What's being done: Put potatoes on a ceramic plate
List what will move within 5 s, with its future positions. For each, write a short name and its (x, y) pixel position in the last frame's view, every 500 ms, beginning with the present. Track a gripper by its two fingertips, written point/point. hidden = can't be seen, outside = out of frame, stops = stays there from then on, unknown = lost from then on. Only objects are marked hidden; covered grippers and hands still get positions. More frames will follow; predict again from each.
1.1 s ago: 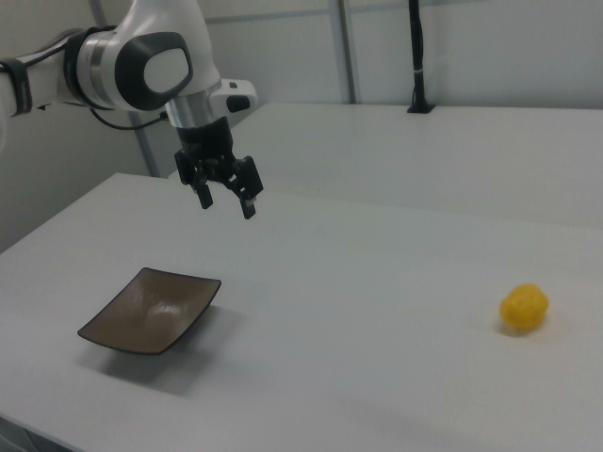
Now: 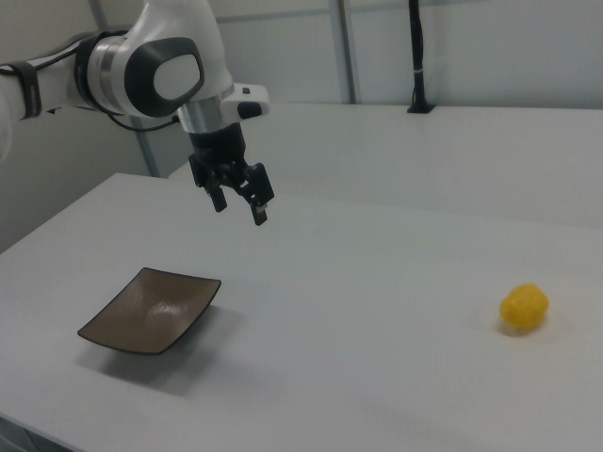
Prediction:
yellow potato: (524, 308) (524, 308) (524, 308) (524, 308) (524, 308) (524, 308) (524, 308) (524, 306) (523, 296) (522, 287) (513, 275)
gripper: (262, 222)/(225, 211) (287, 218)/(251, 204) (355, 225)/(319, 208) (430, 257)/(394, 237) (504, 269)/(470, 242) (527, 289)/(493, 261) (540, 306)/(506, 277) (544, 312)/(510, 282) (543, 322)/(510, 294) (541, 318)/(515, 297) (532, 286)/(505, 266)

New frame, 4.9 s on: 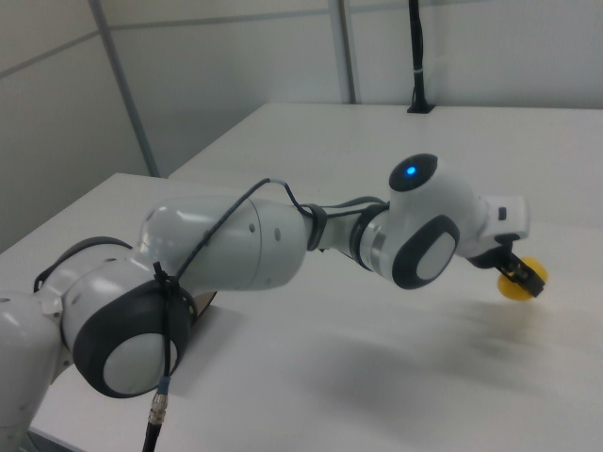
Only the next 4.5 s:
yellow potato: (522, 279) (470, 259) (399, 250) (314, 250) (236, 255) (199, 283) (169, 306) (173, 306) (167, 308) (152, 313)
gripper: (540, 295)/(513, 275) (494, 272)/(468, 254) (410, 253)/(385, 239) (305, 244)/(281, 236) (252, 260)/(227, 254) (209, 273)/(185, 268) (208, 276)/(178, 270) (210, 276)/(179, 269) (217, 278)/(183, 273) (242, 262)/(205, 256)

